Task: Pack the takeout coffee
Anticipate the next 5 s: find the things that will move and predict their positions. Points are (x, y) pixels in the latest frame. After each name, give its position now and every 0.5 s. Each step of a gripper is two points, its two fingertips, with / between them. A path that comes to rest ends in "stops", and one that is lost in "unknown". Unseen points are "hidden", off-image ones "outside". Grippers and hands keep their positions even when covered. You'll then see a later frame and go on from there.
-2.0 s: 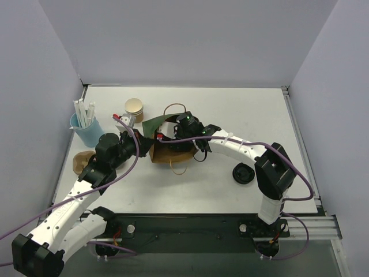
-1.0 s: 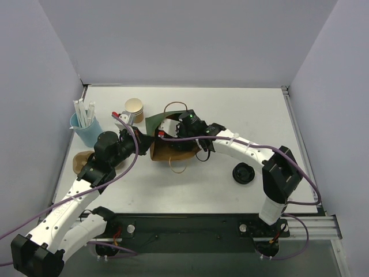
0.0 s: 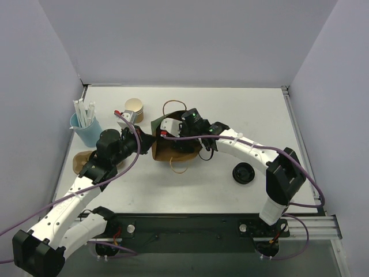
robot's right gripper: (183, 143)/(187, 123) (183, 143)/(187, 123) (183, 142)/(188, 122) (184, 139)/(190, 120) (185, 141)/(191, 120) (184, 142)/(191, 122) (181, 141)/(190, 122) (181, 141)/(189, 124) (181, 144)/(188, 128) (177, 151)/(183, 137) (177, 145)/(182, 133)

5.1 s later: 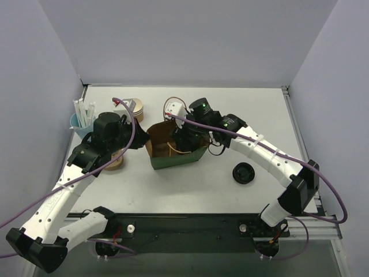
white wrapped straw: (85, 118) (85, 118) hidden hidden (85, 118) (85, 118) hidden hidden (98, 85) (145, 115) (150, 128)
robot's left gripper: (149, 136)/(150, 136) (137, 126)/(150, 125) (107, 114)/(123, 110) (84, 120)/(100, 116) (85, 127)/(96, 125) (82, 121)/(92, 120) (83, 119)/(84, 119) (63, 108)/(65, 108) (63, 84)/(67, 84) (122, 108)/(123, 108) (130, 120)/(134, 119)
robot's right gripper: (176, 142)/(181, 130) (176, 128)/(182, 118) (185, 114)/(200, 104) (206, 123)/(229, 114) (217, 132)/(240, 122) (220, 136)/(243, 126) (220, 137)/(243, 127) (220, 135)/(243, 123) (219, 131)/(243, 118) (220, 127)/(244, 112) (220, 126)/(244, 112)

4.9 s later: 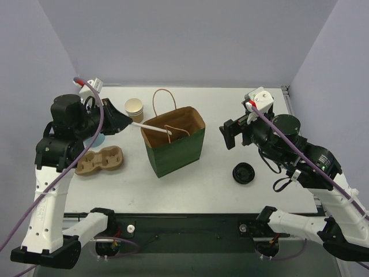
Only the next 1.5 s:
robot's left gripper: (130, 119)/(132, 119) (125, 114)/(142, 113) (123, 122)/(139, 125) (122, 123)/(138, 126)
robot's right gripper: (220, 126)/(244, 112) (214, 129)/(238, 120) (206, 129)/(229, 129) (201, 130)/(223, 133)

